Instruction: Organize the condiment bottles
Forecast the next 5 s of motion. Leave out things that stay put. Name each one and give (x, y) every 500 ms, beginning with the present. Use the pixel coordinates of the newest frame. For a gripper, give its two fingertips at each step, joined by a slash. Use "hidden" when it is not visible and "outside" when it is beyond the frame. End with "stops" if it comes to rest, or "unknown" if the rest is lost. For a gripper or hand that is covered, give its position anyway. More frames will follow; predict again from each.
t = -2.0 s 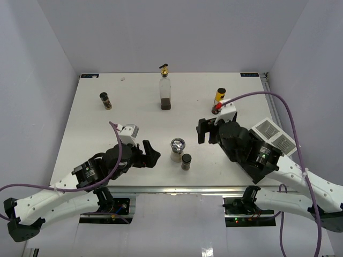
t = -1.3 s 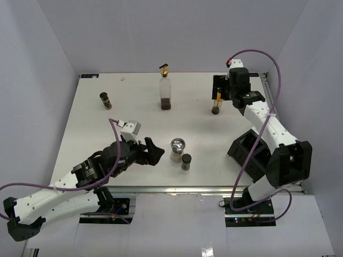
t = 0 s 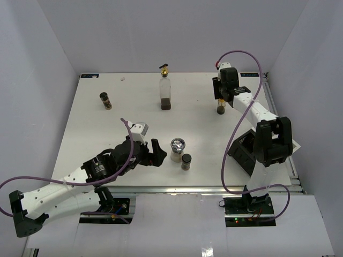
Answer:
yellow-labelled bottle: (223, 101) hidden hidden hidden hidden hidden hidden (284, 141) stops
robot's left gripper: (149, 149)/(166, 153) (150, 149)/(166, 151) (150, 151)/(166, 154) (149, 152)/(165, 155) (149, 152)/(165, 155) (148, 151)/(164, 154) (147, 150)/(163, 153) (147, 135)/(165, 137) (128, 130)/(144, 125) (123, 135)/(139, 131) (125, 136)/(141, 133)
robot's right gripper: (218, 93)/(227, 92) (245, 70)/(256, 70) (285, 110)/(297, 113) (293, 123)/(303, 128) (290, 126)/(300, 132) (286, 131)/(296, 137) (284, 125)/(299, 135) (263, 85)/(283, 90) (190, 75)/(206, 66) (164, 83)/(177, 72) (157, 82)/(170, 72)

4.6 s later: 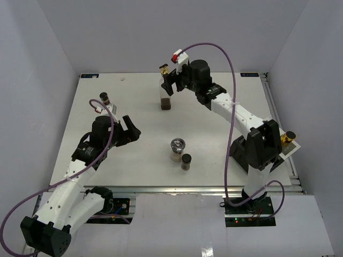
tall glass bottle with gold spout: (165, 90) (165, 90) (166, 91) (174, 92) (198, 90) (244, 86) (276, 105) (281, 113) (276, 116) (274, 120) (274, 122)
robot's left gripper: (123, 136)/(139, 131) (125, 136)/(141, 133) (125, 135)/(141, 132) (127, 135)/(143, 133) (129, 136)/(144, 133) (131, 136)/(146, 134) (133, 136)/(148, 135) stops
robot's right gripper: (162, 84)/(176, 74) (156, 81)/(169, 72) (160, 76)/(165, 73) (168, 81)/(173, 77) (194, 72)/(200, 69) (258, 65)/(267, 65) (287, 85)/(296, 86) (290, 91)/(298, 93) (278, 98)/(286, 100) (273, 106)/(281, 107) (268, 105)/(286, 108)

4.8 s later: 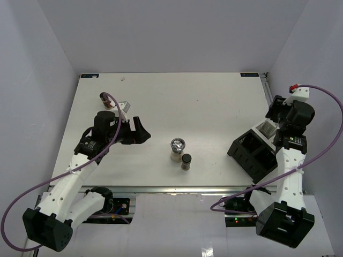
small black-capped spice jar: (186, 162) (186, 162) (186, 162) (186, 162) (186, 162) (186, 162) (186, 162) (186, 162) (189, 161) (200, 152) hidden
robot's left gripper: (135, 134)/(150, 135) (134, 132)/(148, 133) (134, 131)/(149, 131) (132, 135)/(147, 132) (132, 142)/(146, 138) stops
robot's right gripper: (271, 105)/(284, 108) (270, 97)/(292, 101) (262, 83)/(285, 85) (197, 123)/(211, 113) (183, 161)/(193, 147) (179, 162)/(191, 148) (180, 162)/(191, 151) (181, 162)/(190, 154) (186, 160)/(192, 155) (208, 135)/(218, 131) (247, 120)/(258, 120)

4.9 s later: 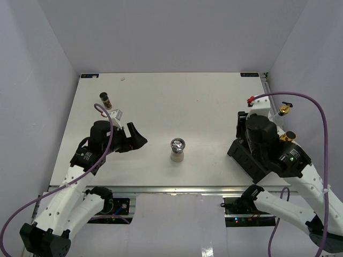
small black-capped spice jar: hidden (253, 135) (252, 140) (250, 144) hidden hidden (251, 146) (251, 146) hidden hidden hidden
robot's left gripper: (132, 143)/(146, 140) (132, 142)/(146, 140) (132, 142)/(147, 140) (132, 143)/(146, 140) (132, 142)/(146, 140) (131, 141)/(146, 139) (125, 116)/(142, 111) (101, 110)/(115, 100) (100, 103)/(113, 95) (99, 99)/(111, 93) (100, 101)/(110, 96)
robot's right gripper: (239, 122)/(251, 121) (252, 127)/(263, 127) (250, 133)/(261, 134) (250, 137)/(260, 138) (249, 137)/(261, 139) (246, 136)/(262, 138) (234, 129)/(252, 128) (207, 127)/(224, 119) (198, 129)/(215, 118) (201, 129)/(217, 117) (204, 129)/(221, 117)

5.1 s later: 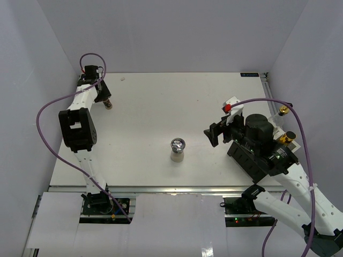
dark-labelled brown spice jar: (106, 101) (117, 106) (140, 121) (145, 138) (146, 142) (147, 146) stops
robot's left gripper: (102, 100)/(108, 97) (109, 103)/(117, 100) (136, 119)/(144, 118) (139, 137)/(148, 136) (141, 143)/(149, 142) (142, 145)/(151, 144) (140, 147)/(154, 146) (145, 130)/(163, 129) (107, 120)/(122, 112) (92, 134)/(106, 123) (93, 136)/(107, 125)
robot's right gripper: (204, 130)/(221, 118) (206, 132)/(222, 119) (205, 139)/(221, 127) (204, 142)/(220, 131) (204, 143)/(220, 132) (205, 143)/(220, 132) (206, 143)/(222, 132) (202, 139)/(217, 128) (166, 144)/(178, 130) (139, 148)/(151, 134) (139, 153)/(150, 139)

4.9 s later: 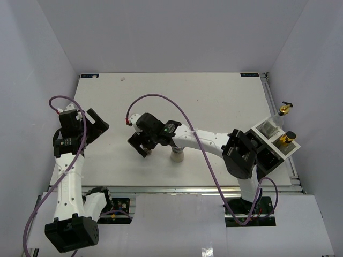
dark-labelled brown spice jar: (146, 147) (146, 147) (155, 138) (216, 110) (247, 122) (248, 135) (246, 141) (244, 143) (243, 145) (243, 145) hidden
robot's left gripper: (93, 136)/(107, 125) (93, 136)/(107, 125) (95, 135)/(110, 124) (109, 140)/(121, 131) (116, 140)/(128, 132) (125, 137)/(139, 131) (124, 136)/(138, 131) (124, 137)/(138, 131) (124, 137)/(138, 131) (124, 136)/(138, 131) (128, 131)/(141, 127)
robot's right gripper: (139, 152)/(150, 138) (140, 149)/(147, 141) (142, 138)/(148, 131) (209, 99)/(219, 95) (245, 119)/(256, 118) (246, 128)/(257, 127) (243, 134)/(253, 134) (242, 136)/(252, 136) (241, 138)/(252, 138) (238, 137)/(254, 137) (200, 131)/(217, 123)

